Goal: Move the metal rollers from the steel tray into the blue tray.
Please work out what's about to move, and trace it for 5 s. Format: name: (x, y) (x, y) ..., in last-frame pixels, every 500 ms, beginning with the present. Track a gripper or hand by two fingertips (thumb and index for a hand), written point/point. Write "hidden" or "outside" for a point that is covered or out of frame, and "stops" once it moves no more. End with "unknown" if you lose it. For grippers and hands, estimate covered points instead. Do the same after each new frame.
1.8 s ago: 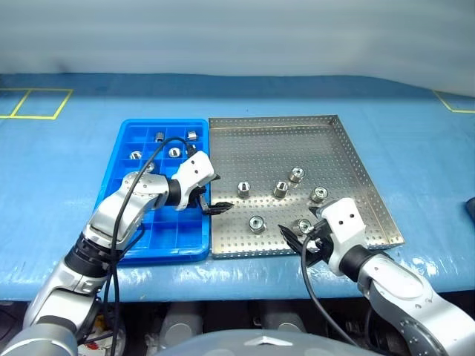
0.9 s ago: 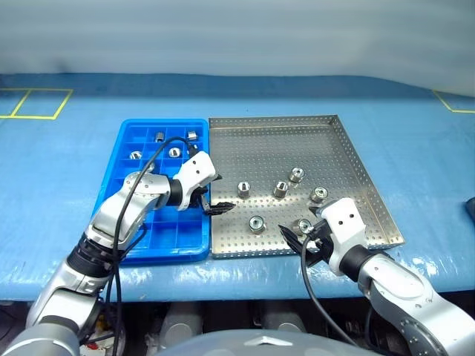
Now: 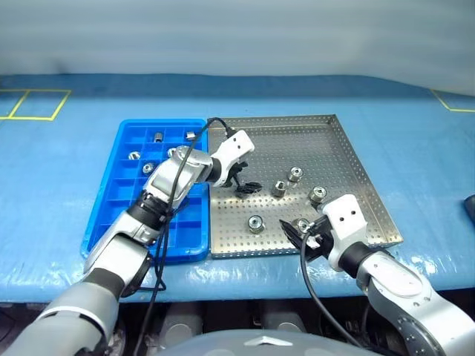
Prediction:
metal roller: (242, 190) (240, 188) (239, 166) (195, 141) hidden hidden (138, 185) (124, 191) (121, 191) (122, 191) hidden
metal roller: (256, 224) (254, 224) (254, 224) (259, 225) (267, 227) (271, 229) (266, 227) (257, 224) (255, 224) (255, 209) (192, 173)
metal roller: (279, 188) (277, 188) (277, 188) (283, 190) hidden (299, 194) (293, 193) (281, 189) (278, 188) (277, 188) hidden
metal roller: (295, 174) (292, 174) (292, 174) (299, 175) (309, 179) (315, 181) (309, 179) (297, 175) (293, 174) (292, 174) (310, 179)
metal roller: (318, 194) (315, 193) (315, 193) (323, 196) (331, 201) (336, 204) hidden (316, 194) (316, 193) (315, 193) (332, 202)
left gripper: (248, 163)/(263, 186) (242, 182)/(251, 194) (244, 161)/(255, 173) (196, 134)/(207, 142) (151, 157)/(165, 161) (125, 163)/(160, 170) (201, 153)/(236, 174) (253, 191)/(262, 221) (261, 208)/(264, 231) (260, 201)/(263, 215) (190, 163)/(203, 175)
right gripper: (279, 220)/(310, 202) (284, 220)/(315, 205) (280, 217)/(312, 202) (256, 212)/(285, 191) (238, 214)/(261, 188) (233, 216)/(255, 190) (264, 220)/(292, 199) (285, 226)/(318, 211) (285, 224)/(318, 210) (278, 217)/(310, 200) (233, 209)/(255, 181)

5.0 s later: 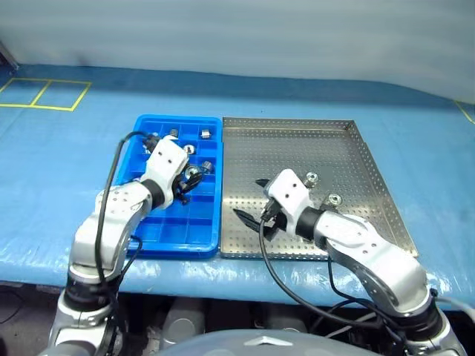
metal roller: hidden (163, 174) hidden hidden hidden (130, 188) (114, 197) (114, 197) (118, 194) hidden (166, 173)
metal roller: (192, 173) (174, 190) (173, 190) (173, 193) (168, 202) hidden (137, 214) (137, 214) hidden (163, 202) (183, 194)
metal roller: hidden (316, 202) (314, 202) (306, 198) (303, 196) (285, 191) (270, 186) (269, 184) (249, 143) (177, 165) (144, 199)
metal roller: (310, 179) (328, 188) (333, 190) (325, 186) (320, 184) (301, 177) (286, 172) (286, 172) (290, 173) (315, 182) (337, 193)
metal roller: (332, 202) (351, 212) (355, 215) (346, 210) (342, 208) (324, 197) (309, 191) (309, 191) (312, 191) (337, 204) (358, 218)
metal roller: hidden hidden hidden hidden hidden (305, 229) (294, 223) (294, 223) (297, 225) (312, 237) hidden
left gripper: (190, 163)/(203, 175) (171, 180)/(185, 189) (170, 180)/(184, 190) (168, 176)/(189, 191) (188, 153)/(217, 166) (262, 155)/(282, 177) (273, 173)/(286, 191) (270, 177)/(278, 188) (246, 136)/(262, 148) (171, 157)/(190, 168) (140, 190)/(157, 201)
right gripper: (233, 209)/(255, 181) (224, 219)/(242, 187) (224, 222)/(242, 191) (228, 222)/(249, 193) (235, 218)/(258, 191) (277, 228)/(308, 212) (290, 230)/(325, 217) (284, 221)/(318, 208) (265, 211)/(296, 191) (222, 211)/(240, 180) (192, 225)/(206, 188)

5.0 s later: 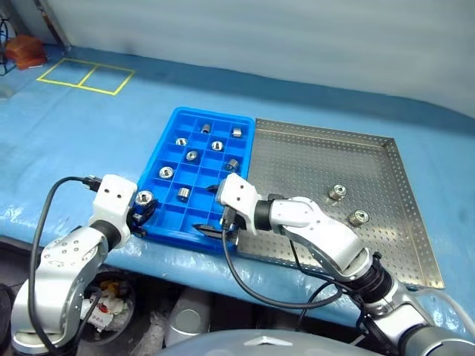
metal roller: (166, 173) (175, 170) (183, 168) (182, 168) (163, 173) (135, 184) (126, 189) (125, 190) (125, 190) (129, 188) (132, 186)
metal roller: (183, 194) (191, 192) (198, 190) (198, 190) (194, 191) hidden hidden (147, 208) (147, 208) (151, 206) (154, 205)
metal roller: (144, 199) (152, 197) (160, 196) (160, 203) (144, 217) (118, 232) (110, 238) (110, 239) (110, 239) (114, 236) (117, 234)
metal roller: (337, 193) (347, 198) (357, 203) (356, 202) (353, 200) hidden (292, 176) (262, 188) (250, 193) (255, 193) (258, 194)
metal roller: (358, 218) (368, 225) (377, 232) (376, 231) (358, 218) (336, 203) hidden hidden hidden (304, 183) (304, 184)
left gripper: (140, 190)/(157, 201) (147, 189)/(165, 201) (154, 189)/(172, 200) (163, 174)/(187, 187) (192, 158)/(222, 174) (234, 170)/(258, 194) (250, 188)/(267, 220) (252, 188)/(269, 221) (246, 187)/(265, 219) (232, 186)/(253, 214) (225, 186)/(247, 213)
right gripper: (192, 225)/(206, 188) (196, 224)/(211, 188) (200, 222)/(215, 188) (206, 217)/(222, 183) (232, 202)/(255, 180) (268, 185)/(300, 180) (280, 185)/(313, 182) (280, 185)/(313, 182) (273, 185)/(304, 179) (252, 183)/(282, 175) (242, 188)/(266, 182)
human hand: outside outside outside outside outside outside (292, 179)/(285, 169) (281, 166)/(276, 160) (307, 184)/(299, 175) (313, 195)/(307, 180) (352, 208)/(348, 197)

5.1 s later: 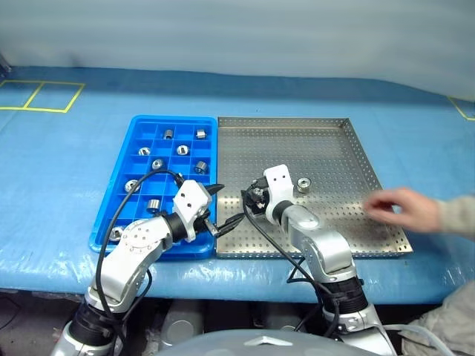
metal roller: (132, 186) (134, 185) (149, 179) (173, 171) (184, 167) (162, 174) (129, 188) (122, 191) (124, 191) (124, 191) (134, 185)
metal roller: (154, 205) (154, 205) hidden (193, 191) (198, 190) (178, 196) (150, 208) (145, 210) (146, 209) (146, 209) hidden
metal roller: (117, 234) (117, 233) (132, 224) hidden hidden (137, 220) (114, 236) (108, 240) (110, 240) (110, 240) hidden
metal roller: (258, 194) (255, 193) (226, 163) (220, 176) (225, 182) hidden (171, 188) (171, 187) (171, 186) (171, 186) (181, 184)
metal roller: (304, 185) (309, 184) (326, 192) (350, 205) (361, 211) (339, 197) (310, 183) (300, 180) (296, 182) (287, 170) (236, 167)
metal roller: hidden hidden hidden (345, 257) (350, 260) hidden (301, 226) (301, 226) hidden (303, 226) hidden
left gripper: (225, 186)/(246, 213) (220, 181)/(242, 208) (190, 171)/(219, 195) (179, 174)/(209, 200) (183, 173)/(213, 199) (214, 170)/(241, 195) (241, 176)/(264, 204) (251, 185)/(274, 215) (251, 187)/(274, 216) (239, 179)/(263, 203) (191, 166)/(218, 188)
right gripper: (242, 190)/(264, 185) (247, 192)/(260, 186) (217, 163)/(230, 156) (211, 174)/(225, 167) (215, 180)/(230, 173) (246, 161)/(273, 156) (283, 162)/(316, 161) (289, 167)/(317, 168) (288, 176)/(306, 175) (278, 165)/(295, 163) (225, 162)/(240, 157)

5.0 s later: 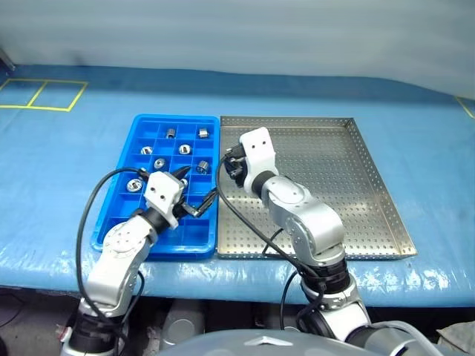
metal roller: (134, 185) (144, 181) (151, 178) (148, 179) (160, 176) (142, 183) (130, 188) (129, 189) (131, 187) (145, 181) (160, 175)
metal roller: hidden hidden (170, 199) (168, 200) (177, 197) (162, 203) (152, 207) (151, 208) (153, 206) (165, 201) (178, 197)
metal roller: hidden hidden hidden (131, 224) hidden hidden (116, 237) (114, 238) (117, 236) hidden (145, 217)
metal roller: (181, 184) (190, 181) (197, 179) (194, 180) (204, 179) (188, 183) (177, 186) (176, 186) (179, 185) (191, 182) (205, 179)
metal roller: (236, 167) (226, 186) (219, 202) (217, 206) (220, 207) hidden hidden hidden hidden (213, 210) hidden
metal roller: hidden hidden (324, 240) (322, 239) (330, 243) (315, 235) (306, 229) (306, 228) (296, 218) (254, 197) (217, 209)
left gripper: (191, 166)/(218, 188) (184, 175)/(211, 197) (180, 181)/(206, 204) (183, 185)/(206, 213) (180, 186)/(206, 211) (214, 184)/(237, 211) (244, 189)/(263, 221) (251, 193)/(269, 227) (240, 190)/(261, 220) (187, 175)/(214, 197) (152, 179)/(184, 197)
right gripper: (225, 162)/(240, 157) (215, 182)/(231, 176) (209, 198)/(224, 192) (206, 201)/(222, 195) (200, 197)/(226, 188) (243, 195)/(272, 188) (278, 205)/(309, 202) (290, 222)/(317, 219) (285, 215)/(303, 210) (243, 194)/(259, 188) (205, 207)/(221, 199)

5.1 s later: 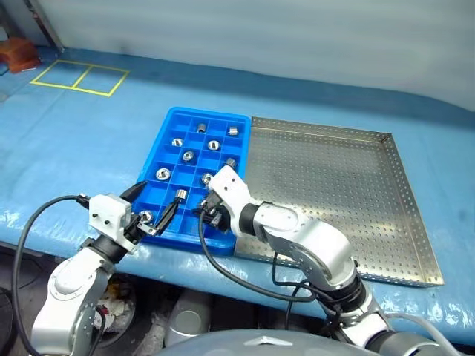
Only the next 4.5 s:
metal roller: (163, 174) (173, 171) (173, 171) (172, 171) (172, 171) (171, 171) (170, 171) (168, 172) (167, 172) (160, 175)
metal roller: (180, 196) (189, 194) (189, 194) (187, 192) (324, 133) hidden (407, 221) (301, 216) (302, 215) (296, 213)
metal roller: (208, 179) (215, 178) (215, 177) (183, 179) (338, 136) hidden (444, 221) hidden hidden (358, 226)
metal roller: (210, 214) (205, 221) (201, 220) (197, 220) (197, 220) (196, 221) (196, 221) (194, 222) (193, 222) (188, 223)
left gripper: (147, 181)/(180, 198) (144, 180)/(177, 197) (147, 176)/(180, 192) (152, 176)/(185, 193) (156, 175)/(188, 194) (159, 175)/(190, 194) (161, 175)/(192, 194) (163, 175)/(193, 195) stops
right gripper: (197, 211)/(214, 203) (193, 224)/(209, 213) (182, 233)/(203, 207) stops
human hand: outside (257, 176)/(253, 165) (217, 182)/(208, 169) (181, 187)/(177, 174) (334, 107)/(295, 145) outside (388, 206)/(383, 220) (297, 223)/(290, 214) outside (354, 234)/(347, 219)

